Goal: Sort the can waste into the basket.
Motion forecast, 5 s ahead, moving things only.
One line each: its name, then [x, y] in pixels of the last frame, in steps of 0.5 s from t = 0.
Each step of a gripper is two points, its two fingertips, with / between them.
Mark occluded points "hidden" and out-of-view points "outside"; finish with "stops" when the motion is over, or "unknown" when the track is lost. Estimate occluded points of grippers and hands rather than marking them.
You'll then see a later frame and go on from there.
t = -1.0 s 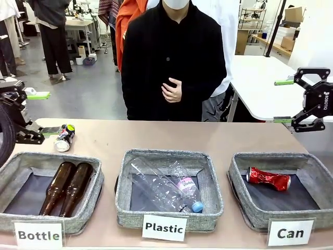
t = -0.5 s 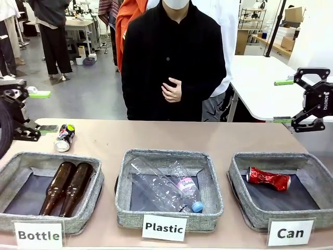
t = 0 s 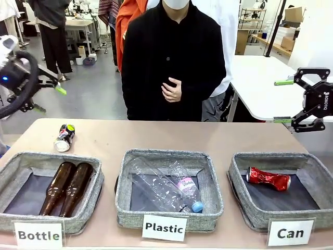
black Pepsi can: [65, 138] [65, 138] [65, 138] [65, 138] [65, 138] [65, 138] [65, 138] [65, 138] [61, 140] [54, 143] [48, 145]
robot's left gripper: [65, 94]/[48, 111] [66, 108]/[43, 119] [66, 108]/[43, 119] [65, 113]/[42, 122] [71, 122]/[49, 130] [74, 130]/[53, 136] [69, 136]/[67, 137] [69, 138]/[65, 138] [71, 135]/[61, 137] [67, 126]/[57, 127] [62, 143]/[52, 143]

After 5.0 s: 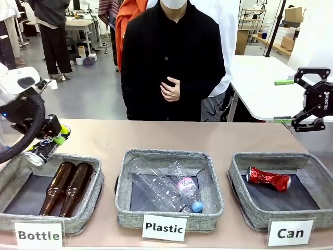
black Pepsi can: [48, 145] [80, 131] [182, 126] [261, 146] [289, 171] [281, 178] [274, 185] [271, 191] [273, 193] stops
robot's left gripper: [62, 143]/[52, 143] [90, 135]/[81, 133] [189, 131]/[182, 125] [275, 152]/[265, 148] [301, 175]/[290, 169] [293, 168]/[283, 162] [295, 168]/[278, 158] [278, 150]/[258, 139] [215, 132]/[198, 124] [124, 101]/[111, 106] [22, 62]/[35, 89]
robot's right gripper: [274, 119]/[275, 85] [296, 130]/[290, 97] outside outside outside outside outside outside [332, 137]/[316, 108] [248, 127]/[241, 95] [230, 118]/[232, 84]

